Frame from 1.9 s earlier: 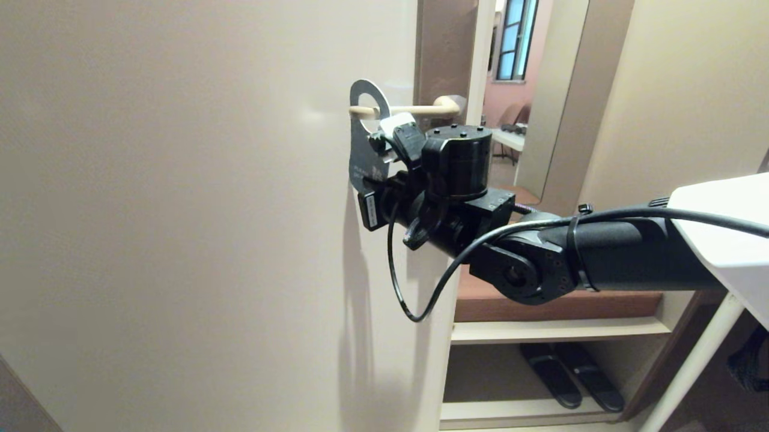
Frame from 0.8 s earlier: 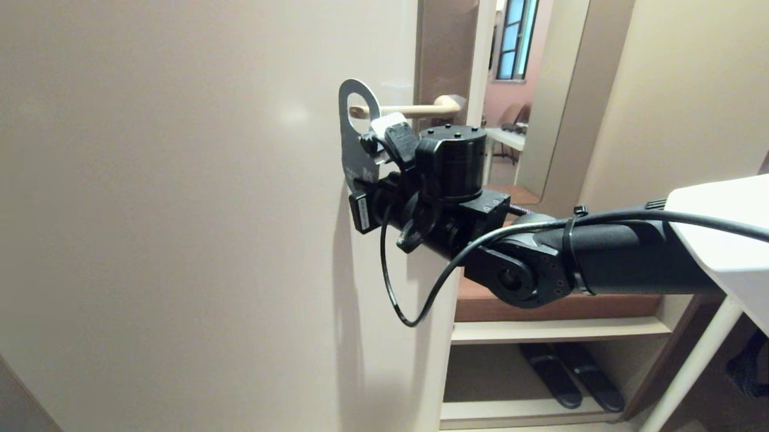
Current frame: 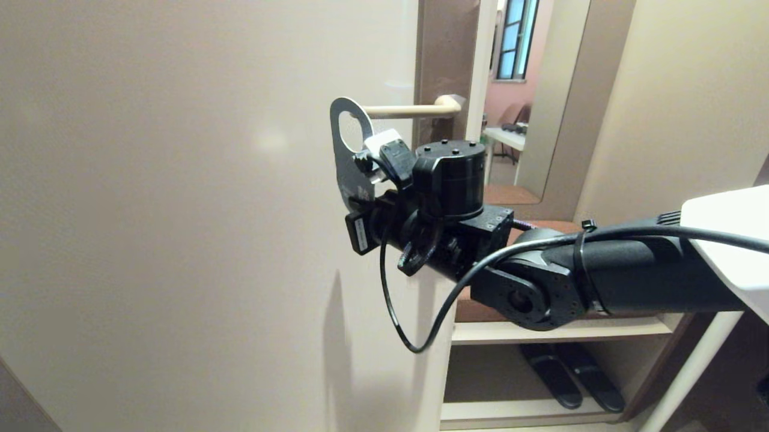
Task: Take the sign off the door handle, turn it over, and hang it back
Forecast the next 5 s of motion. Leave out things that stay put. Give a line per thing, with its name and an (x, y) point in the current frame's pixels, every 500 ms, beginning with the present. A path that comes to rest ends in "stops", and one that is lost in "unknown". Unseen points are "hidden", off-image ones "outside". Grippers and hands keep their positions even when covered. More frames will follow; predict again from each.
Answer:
blue do-not-disturb sign: (353, 157) (363, 175) (441, 178) (524, 179) (607, 180) (693, 228) (757, 264) hidden hidden hidden hidden
robot's right gripper: (367, 203) (378, 222) (403, 237) (483, 239) (577, 238) (708, 279) (755, 331) outside outside outside outside

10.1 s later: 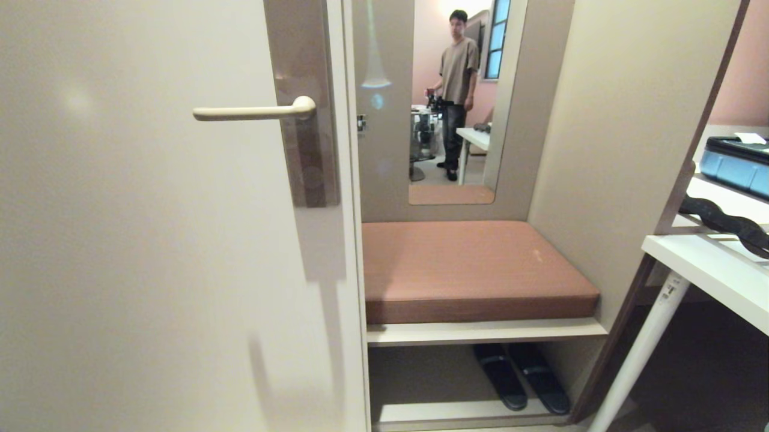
robot's left gripper: outside outside outside outside outside outside outside outside outside (131, 313) (215, 334)

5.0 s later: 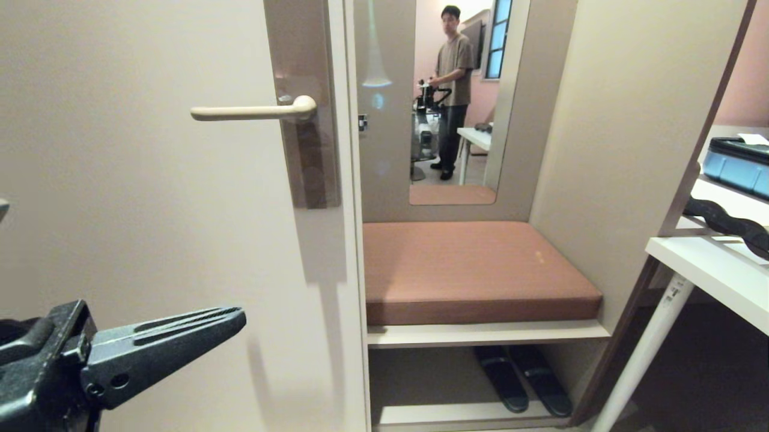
blue do-not-disturb sign: hidden (764, 216) (753, 197) (742, 177) (709, 184) (680, 203) (658, 220) (639, 236) (621, 251) (587, 261) (554, 251)
robot's left gripper: (215, 334) (293, 300) (342, 292) (389, 274) (440, 238) (457, 250) (464, 267) (459, 265) (465, 272) (471, 278) (491, 288)
robot's right gripper: outside outside outside (741, 236) (689, 263) (653, 287) (641, 304) (618, 308) (604, 316) (574, 324) (545, 314)

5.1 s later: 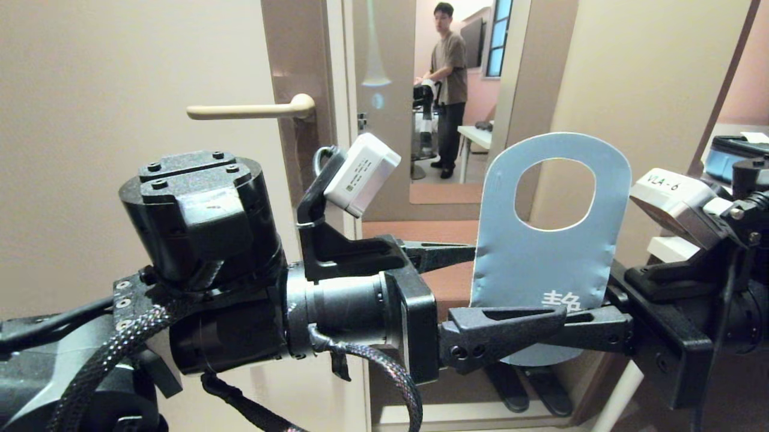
blue do-not-disturb sign: (549, 250) (531, 248) (524, 251) (521, 254) (516, 256) (518, 252) (506, 245) (495, 238) (481, 232) (467, 225) (454, 217)
robot's left gripper: (492, 287) (502, 285) (510, 282) (512, 277) (514, 277) (512, 275) (509, 274) (495, 262) (487, 259) (473, 258) (463, 247)
robot's right gripper: (541, 314) (525, 310) (519, 317) (519, 319) (519, 320) (519, 319) (521, 327) (562, 337) (591, 333) (599, 322) (644, 319)

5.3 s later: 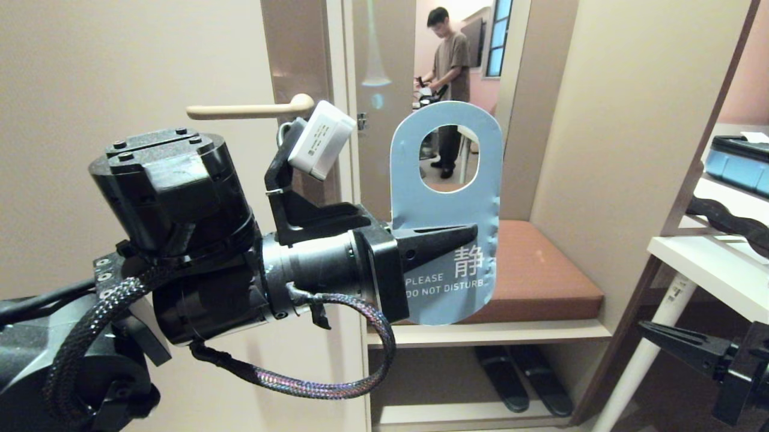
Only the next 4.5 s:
blue do-not-disturb sign: (447, 214) (446, 220) (444, 227) (442, 232) (437, 228) (427, 225) (405, 213) (366, 191) (327, 176) (266, 167)
robot's left gripper: (455, 240) (451, 247) (450, 257) (450, 257) (446, 252) (438, 253) (420, 245) (378, 216) (346, 200) (277, 184)
robot's right gripper: (670, 332) (714, 389) outside outside outside outside outside outside stops

